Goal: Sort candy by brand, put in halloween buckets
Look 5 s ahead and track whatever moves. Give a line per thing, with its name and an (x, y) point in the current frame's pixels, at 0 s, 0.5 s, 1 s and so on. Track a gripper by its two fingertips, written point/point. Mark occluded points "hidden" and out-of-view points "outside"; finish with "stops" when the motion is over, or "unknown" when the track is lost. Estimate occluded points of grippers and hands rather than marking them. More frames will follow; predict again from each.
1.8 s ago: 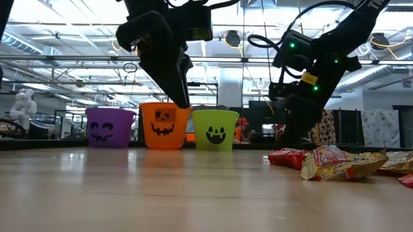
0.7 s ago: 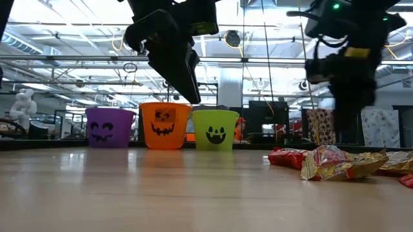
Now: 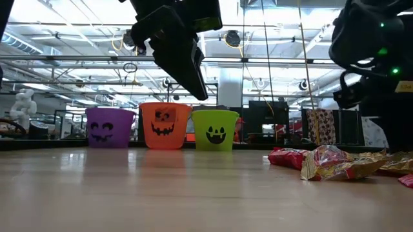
gold gummy candy bag: (391, 159) (354, 128) (301, 100) (248, 72) (194, 44) hidden hidden hidden hidden hidden hidden
gold Haribo candy bag: (342, 164) (342, 164) (342, 164) (342, 164) (342, 164) (342, 164) (342, 164) (342, 164) (342, 164) (345, 165) (354, 166)
robot's left gripper: (204, 97)/(201, 97) (204, 97)/(201, 97) (188, 36)/(186, 33) (169, 16)/(167, 13) (167, 22)/(165, 21) (160, 28)/(158, 27) (168, 21)/(168, 19) (212, 31)/(211, 30) (232, 86)/(232, 89) (218, 105)/(218, 107) (213, 107)/(212, 109)
robot's right gripper: (405, 164)/(408, 161) (349, 119)/(348, 119) (261, 1)/(260, 2) outside (192, 40)/(193, 40) (171, 89)/(174, 90) (231, 46)/(232, 52) (278, 70)/(274, 82) (295, 113)/(289, 122) (282, 143)/(284, 148) (275, 156)/(275, 157)

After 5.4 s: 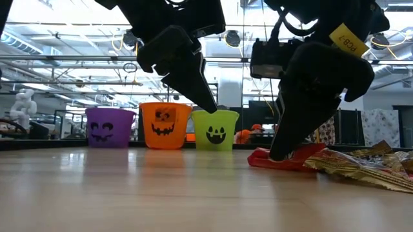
red KitKat bar: (286, 159) (267, 116) (246, 47) (248, 13) (256, 5) (242, 17) (231, 60) (222, 94) hidden hidden hidden
robot's left gripper: (213, 107)/(213, 109) (190, 108)/(188, 111) (155, 64)/(155, 66) (169, 5)/(170, 3) (170, 6)/(169, 3) (171, 9)/(171, 7) (174, 12)/(174, 10) (174, 15)/(175, 13) (175, 15)/(176, 13) (190, 24)/(192, 22) (198, 52)/(199, 53)
robot's right gripper: (274, 157)/(273, 156) (253, 110)/(252, 111) (242, 40)/(240, 41) outside outside (237, 8)/(235, 8) (224, 45)/(225, 44) (217, 98)/(220, 96) (258, 46)/(258, 54) (319, 61)/(306, 69) (328, 124)/(315, 122)

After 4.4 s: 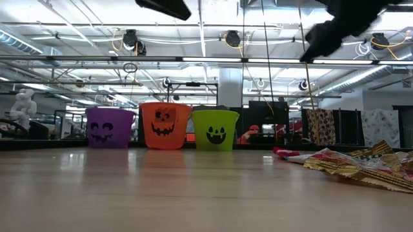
white and blue Hershey's bar: (308, 159) (308, 159) (308, 159) (308, 159) (306, 159) (301, 159) (296, 159) (292, 159) (292, 159) (298, 159) (306, 159)
robot's left gripper: (187, 18)/(189, 16) (197, 48)/(199, 49) (200, 52)/(202, 52) (201, 51)/(203, 51) (203, 52)/(205, 52) (203, 52)/(205, 52) (204, 52)/(206, 52) (215, 74)/(217, 74) stops
robot's right gripper: (312, 52)/(301, 62) (327, 112)/(314, 112) (328, 137)/(320, 136) (317, 136)/(318, 139) (312, 159)/(315, 160) (310, 154)/(310, 154) (295, 117)/(295, 117) (330, 135)/(327, 137) (329, 168)/(321, 166) (335, 166)/(333, 165) (337, 166)/(337, 166)

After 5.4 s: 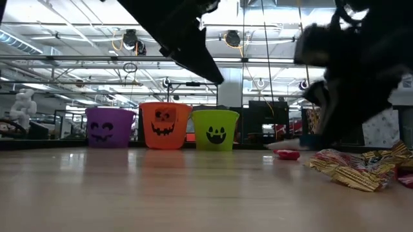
white and blue Hershey's bar: (296, 144) (268, 108) (231, 32) (224, 23) (223, 24) (223, 24) (223, 24) (225, 24) (224, 14) hidden hidden
robot's left gripper: (219, 79)/(221, 80) (216, 67)/(218, 69) outside (206, 4)/(204, 16) (217, 17)/(217, 36) (223, 25)/(221, 37) (222, 28)/(222, 34) (223, 28)/(222, 34) (223, 22)/(224, 26) outside outside
robot's right gripper: (319, 146)/(319, 146) (290, 108)/(290, 108) (255, 31)/(255, 31) (244, 20)/(244, 20) (244, 17)/(244, 17) (245, 18)/(245, 18) (245, 18)/(245, 18) (248, 21)/(246, 24) (275, 36)/(271, 43) (307, 70)/(301, 69) (334, 89)/(324, 89)

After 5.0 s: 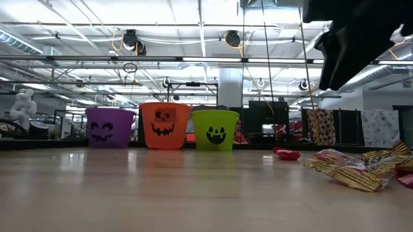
white and blue Hershey's bar: hidden hidden hidden hidden hidden (156, 44) (139, 59) (123, 72) hidden hidden hidden
robot's left gripper: outside outside outside outside outside (170, 37)/(172, 38) (139, 55)/(142, 56) (116, 84)/(118, 85) (111, 98)/(116, 102) (124, 74)/(131, 76) (155, 53)/(159, 44)
robot's right gripper: (334, 89)/(324, 89) (340, 83)/(327, 85) (339, 82)/(325, 84) (339, 82)/(325, 84) (339, 82)/(325, 84) (339, 82)/(325, 84) (331, 75)/(317, 78) (329, 72)/(314, 76) stops

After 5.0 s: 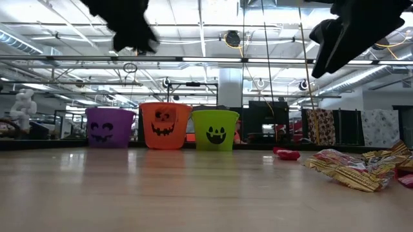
gold Haribo candy bag: (357, 168) (357, 168) (357, 168) (357, 168) (357, 168) (354, 167) (354, 168) (356, 167) hidden hidden (304, 1)
robot's left gripper: (155, 53)/(159, 44) (195, 3)/outside (185, 39)/(177, 22) (185, 41)/(179, 24) (186, 44)/(182, 28) (187, 44)/(182, 28) (186, 45)/(182, 31) (187, 46)/(183, 32) (187, 46)/(183, 32) (188, 45)/(184, 31) (200, 9)/outside
robot's right gripper: (328, 72)/(315, 77) (367, 80)/(343, 95) (398, 46)/(366, 67) outside/(403, 124) outside/(380, 145) outside/(372, 154) outside/(368, 138) (391, 175)/(347, 156) (363, 159)/(361, 158) outside outside

